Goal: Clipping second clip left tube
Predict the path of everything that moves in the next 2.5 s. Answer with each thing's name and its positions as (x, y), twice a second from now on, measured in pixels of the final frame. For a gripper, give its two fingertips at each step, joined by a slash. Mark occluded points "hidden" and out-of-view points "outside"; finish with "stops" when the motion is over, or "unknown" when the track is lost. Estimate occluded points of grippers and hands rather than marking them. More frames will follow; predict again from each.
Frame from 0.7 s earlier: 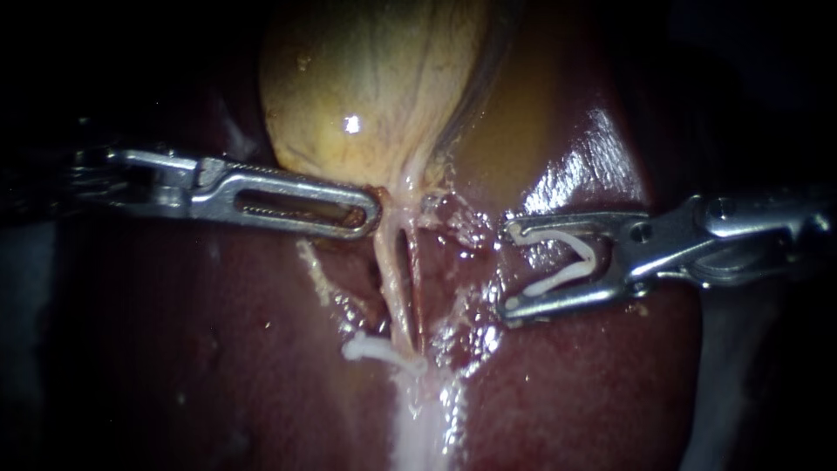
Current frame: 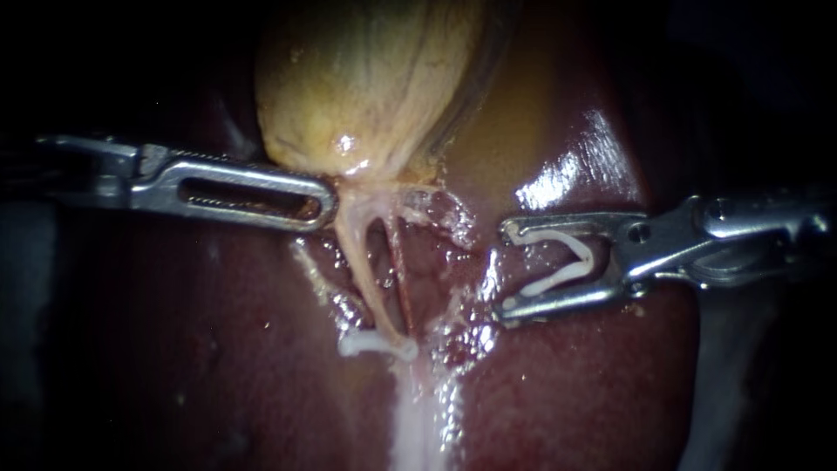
white surgical clip: (551, 267) (494, 277) (416, 313) (383, 333) (365, 343) (362, 340)
right gripper: (504, 229)/(500, 315) (447, 243)/(437, 330) (375, 277)/(358, 362) (349, 301)/(329, 383) (325, 323)/(314, 379) (319, 338)/(315, 355)

